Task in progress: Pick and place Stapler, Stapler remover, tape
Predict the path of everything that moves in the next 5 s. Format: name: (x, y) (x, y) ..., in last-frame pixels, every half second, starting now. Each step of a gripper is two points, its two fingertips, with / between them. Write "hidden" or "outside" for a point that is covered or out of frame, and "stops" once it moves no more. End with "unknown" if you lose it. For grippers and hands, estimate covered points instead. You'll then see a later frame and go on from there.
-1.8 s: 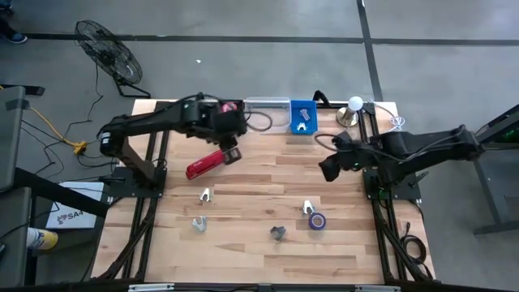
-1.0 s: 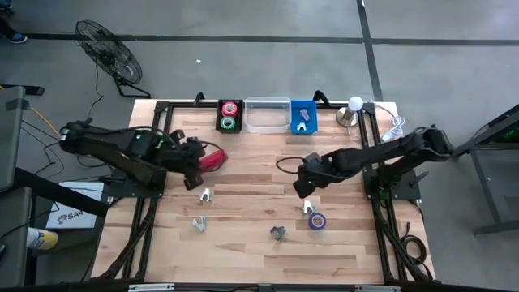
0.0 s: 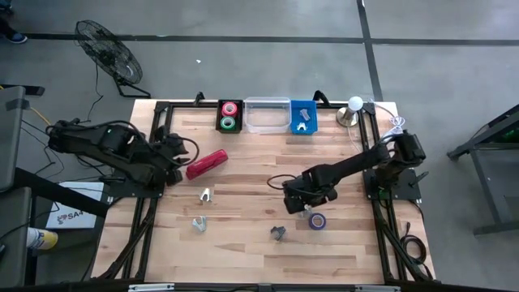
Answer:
white staple remover: (308, 208) (308, 208) (308, 209) hidden hidden hidden hidden hidden hidden hidden (303, 120)
robot's left gripper: (188, 152)/(190, 158) (188, 151)/(189, 157) (188, 151)/(189, 157) (188, 151)/(189, 157) (188, 151)/(190, 157) (191, 151)/(193, 157) (192, 143)/(195, 149) (191, 140)/(195, 145) (191, 140)/(195, 145) (191, 141)/(194, 146) (191, 146)/(195, 150)
robot's right gripper: (302, 209)/(313, 206) (299, 213)/(309, 209) (303, 211)/(308, 208) (302, 209)/(307, 207) (295, 177)/(300, 176) (298, 141)/(303, 140) (301, 115)/(306, 113) (298, 117)/(302, 115) (297, 118)/(303, 115) (297, 112)/(304, 109) (300, 104)/(307, 102)

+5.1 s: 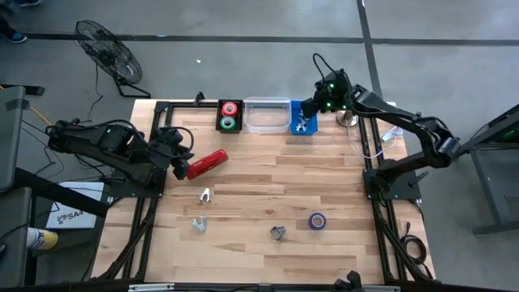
robot's left gripper: (191, 149)/(194, 153) (186, 162)/(190, 166) (187, 164)/(194, 173) (187, 164)/(195, 173) (186, 165)/(195, 173) (186, 165)/(195, 173) (185, 164)/(193, 173) (185, 164)/(193, 173) (185, 164)/(193, 173) (186, 163)/(194, 171) (188, 161)/(196, 170)
robot's right gripper: (300, 106)/(306, 104) (300, 122)/(307, 119) (298, 161)/(300, 152) (296, 199)/(292, 188) (294, 225)/(285, 212) (286, 235)/(276, 222) (282, 240)/(272, 227) (278, 239)/(272, 229) (277, 235)/(274, 230) (278, 203)/(279, 198) (292, 147)/(295, 144)

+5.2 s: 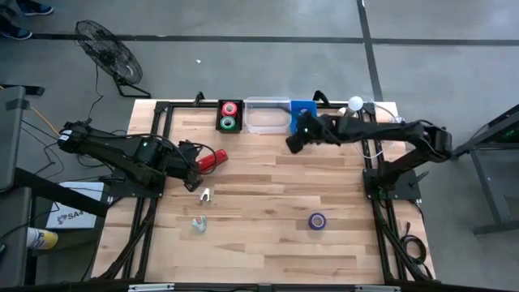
robot's left gripper: (189, 161)/(197, 170) (190, 161)/(198, 171) (190, 163)/(198, 172) (190, 164)/(198, 173) (190, 164)/(198, 172) (190, 165)/(198, 173) (188, 172)/(197, 178) (184, 190)/(196, 195) (183, 216)/(202, 218) (193, 230)/(212, 228) (194, 227)/(212, 224)
robot's right gripper: (296, 135)/(299, 132) (298, 119)/(302, 117) (298, 123)/(302, 121) (297, 122)/(302, 120) (295, 123)/(304, 119) (300, 115)/(310, 111) (298, 119)/(307, 114) (296, 130)/(304, 123) (295, 133)/(302, 125) stops

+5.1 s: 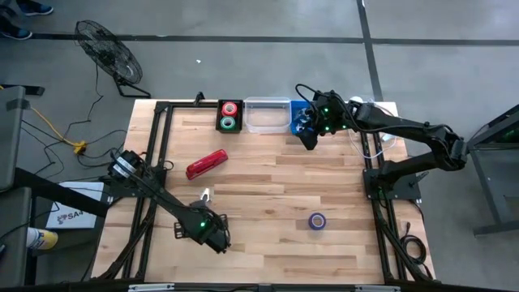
robot's left gripper: (193, 226)/(212, 222) (193, 217)/(207, 215) (193, 218)/(206, 216) (195, 218)/(205, 217) (196, 219)/(202, 218) (202, 209)/(209, 209) (220, 178)/(226, 178) (234, 150)/(240, 151) (255, 136)/(260, 140) (264, 136)/(268, 141) (267, 140)/(270, 146)
robot's right gripper: (296, 135)/(302, 127) (296, 135)/(302, 127) (296, 135)/(302, 127) (296, 135)/(302, 127) (296, 135)/(302, 127) (295, 141)/(299, 133) (290, 160)/(291, 149) (276, 165)/(274, 154) (273, 159)/(272, 148) (269, 159)/(267, 147) (267, 161)/(263, 150)

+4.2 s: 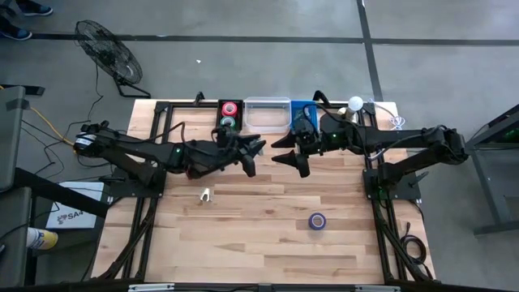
light blue staple remover: (259, 150) (259, 149) (259, 148) (259, 148) (259, 148) (259, 148) (250, 189) (222, 257) (205, 284) stops
robot's left gripper: (260, 135)/(265, 139) (266, 138)/(269, 144) (268, 139)/(271, 146) (268, 139)/(271, 146) (268, 139)/(271, 146) (268, 139)/(271, 146) (266, 137)/(271, 147) (265, 138)/(271, 151) (232, 148)/(237, 155) (216, 192)/(220, 201) (201, 236)/(202, 250)
robot's right gripper: (272, 159)/(272, 147) (266, 161)/(263, 149) (266, 161)/(263, 151) (266, 158)/(264, 152) (265, 156)/(264, 153) (265, 155)/(264, 152) (264, 150)/(264, 150) (265, 153)/(265, 153) (283, 156)/(283, 156) (291, 164)/(291, 164) (295, 168)/(295, 165)

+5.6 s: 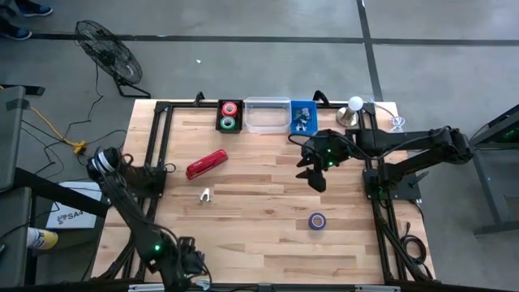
light blue staple remover: (204, 284) (204, 284) (204, 284) (204, 284) hidden hidden hidden hidden (291, 173) stops
robot's left gripper: (193, 263)/(188, 285) (200, 268)/(195, 290) (206, 269)/(202, 290) (209, 267)/(204, 286) (211, 274)/(210, 280) (216, 263)/(216, 268) (250, 223)/(250, 228) (277, 184)/(278, 189) (281, 168)/(282, 173) stops
robot's right gripper: (296, 177)/(297, 167) (296, 181)/(298, 171) (296, 181)/(298, 171) (296, 181)/(298, 172) (296, 180)/(298, 171) (295, 179)/(297, 171) (293, 180)/(293, 170) (294, 181)/(292, 169) (291, 176)/(289, 164) (290, 178)/(287, 165) (288, 178)/(284, 164)

